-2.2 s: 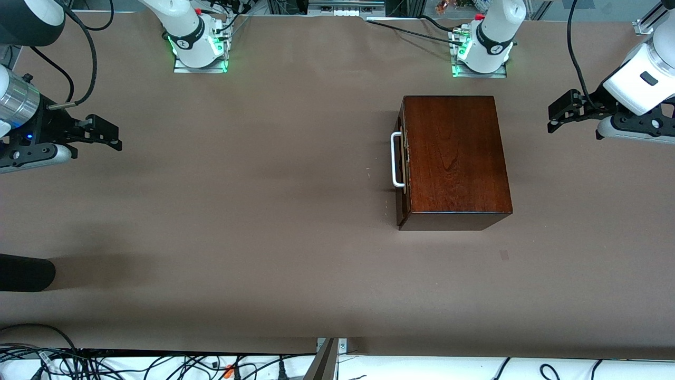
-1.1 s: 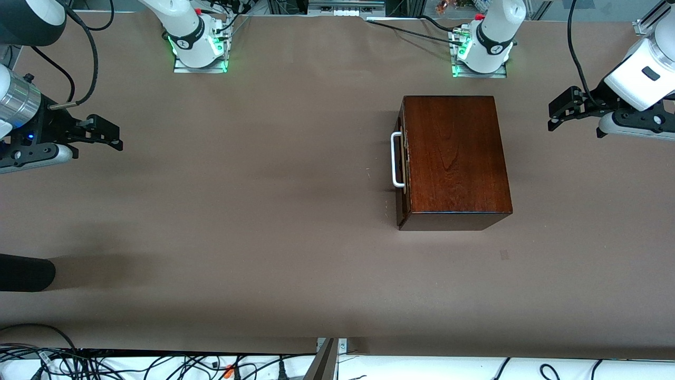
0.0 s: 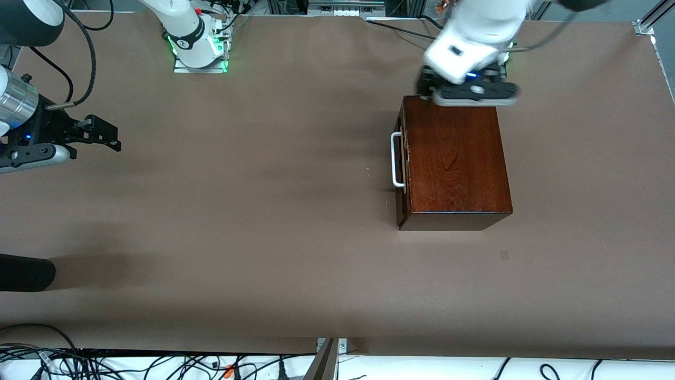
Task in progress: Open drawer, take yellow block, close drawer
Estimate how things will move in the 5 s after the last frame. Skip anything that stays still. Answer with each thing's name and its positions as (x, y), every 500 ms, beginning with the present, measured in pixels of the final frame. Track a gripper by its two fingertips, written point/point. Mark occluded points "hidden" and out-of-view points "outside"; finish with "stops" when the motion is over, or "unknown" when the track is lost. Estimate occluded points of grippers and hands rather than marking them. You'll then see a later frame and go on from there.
robot's left gripper: (425, 102)/(466, 102) (367, 101)/(405, 99) (360, 133)/(393, 132) (362, 151)/(393, 150) (368, 158)/(398, 157) (372, 162)/(401, 161) (370, 165)/(399, 163) (369, 167)/(398, 165) (366, 167)/(395, 165) (364, 166)/(393, 164) (359, 166)/(388, 163)

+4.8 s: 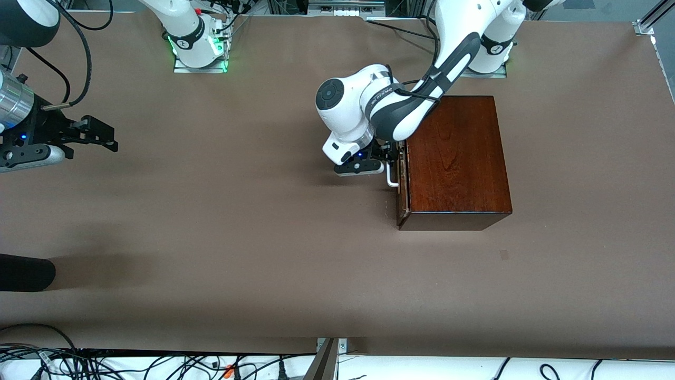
wooden drawer with white handle: (442, 160) (435, 160) (428, 160) (420, 160) (417, 160) (412, 160) (404, 160) (401, 160) stops
yellow block: hidden (408, 152) (401, 152) (394, 152) (390, 152) (386, 152) (378, 152) (375, 152) stops
robot's left gripper: (361, 166)/(390, 163) (353, 166)/(381, 163) (344, 163)/(372, 160) (338, 163)/(367, 160) (336, 163)/(364, 160) (329, 163)/(357, 160) (323, 162)/(351, 160) (318, 162)/(346, 159) (309, 148)/(338, 145) (329, 123)/(364, 119) (399, 129)/(440, 124)
robot's right gripper: (73, 153)/(115, 147) (72, 153)/(114, 147) (72, 153)/(113, 147) (70, 153)/(111, 147) (67, 153)/(108, 148) (67, 153)/(108, 148) (67, 153)/(108, 148) (67, 153)/(108, 148) (67, 153)/(108, 148) (68, 154)/(109, 149) (106, 152)/(145, 142)

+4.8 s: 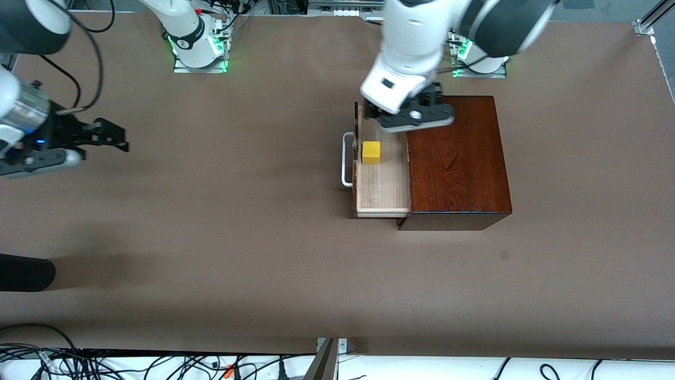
yellow block: (370, 152) (370, 152) (370, 152) (370, 152) (370, 152) (370, 152) (371, 153) (371, 154) (371, 157) (371, 156) (335, 167)
robot's left gripper: (379, 122)/(419, 116) (462, 142)/(503, 140) (545, 133)/(586, 134) (547, 138)/(590, 141) stops
robot's right gripper: (87, 154)/(127, 147) (154, 149)/(187, 127) (252, 146)/(274, 116) (329, 156)/(336, 124) (356, 163)/(358, 134) (367, 165)/(367, 137) (367, 166)/(367, 139) (367, 167)/(367, 140) (368, 163)/(367, 148) (367, 163)/(367, 147) (357, 154)/(362, 137)

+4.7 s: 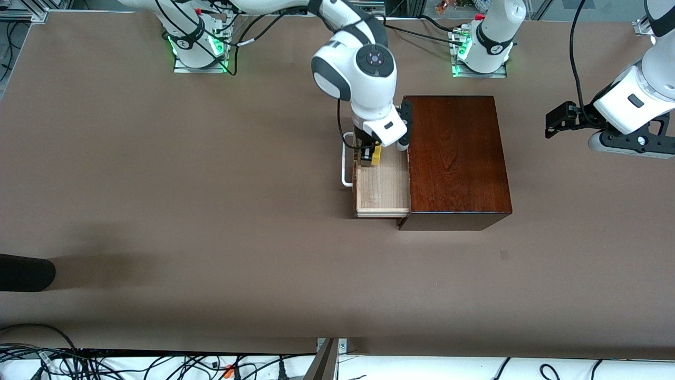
yellow block: (370, 154) (312, 175) (254, 196) (203, 212) (179, 206) (169, 197) (177, 192) (188, 191) (193, 190) stops
robot's left gripper: (548, 134)/(592, 139) (549, 134)/(592, 139) (548, 134)/(592, 139) (534, 132)/(577, 140) (489, 125)/(530, 138) (411, 117)/(446, 138) (349, 111)/(366, 140) (342, 127)/(341, 156) (342, 135)/(339, 162) (348, 139)/(345, 167) (355, 142)/(353, 170)
robot's right gripper: (366, 158)/(368, 142) (333, 164)/(340, 146) (248, 202)/(261, 185) (186, 215)/(202, 201) (164, 208)/(181, 197) (151, 192)/(169, 183) (165, 185)/(183, 180) (179, 183)/(196, 180) (184, 185)/(200, 183) (174, 192)/(201, 188) (156, 191)/(187, 186)

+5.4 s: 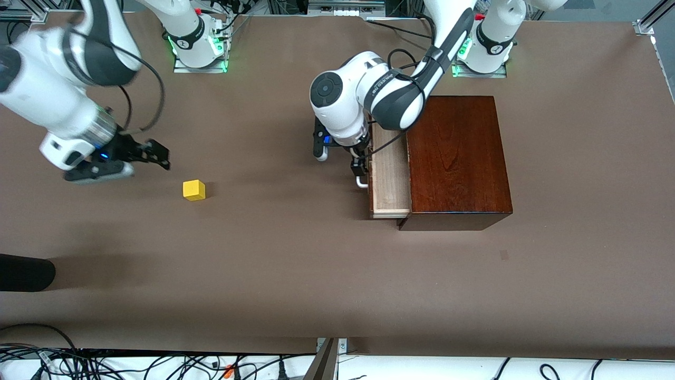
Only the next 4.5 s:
wooden drawer with white handle: (413, 160) (436, 160) (445, 160) stops
robot's left gripper: (365, 142)/(364, 170) (387, 149)/(389, 178) (398, 150)/(401, 179) (399, 152)/(404, 181) (356, 147)/(376, 171) (399, 138)/(438, 152) (489, 140)/(534, 146) (524, 138)/(568, 141) (555, 133)/(598, 135) (553, 131)/(597, 134)
robot's right gripper: (133, 171)/(167, 165) (89, 140)/(128, 133) (80, 137)/(121, 129) (78, 136)/(120, 129) (73, 140)/(116, 134) stops

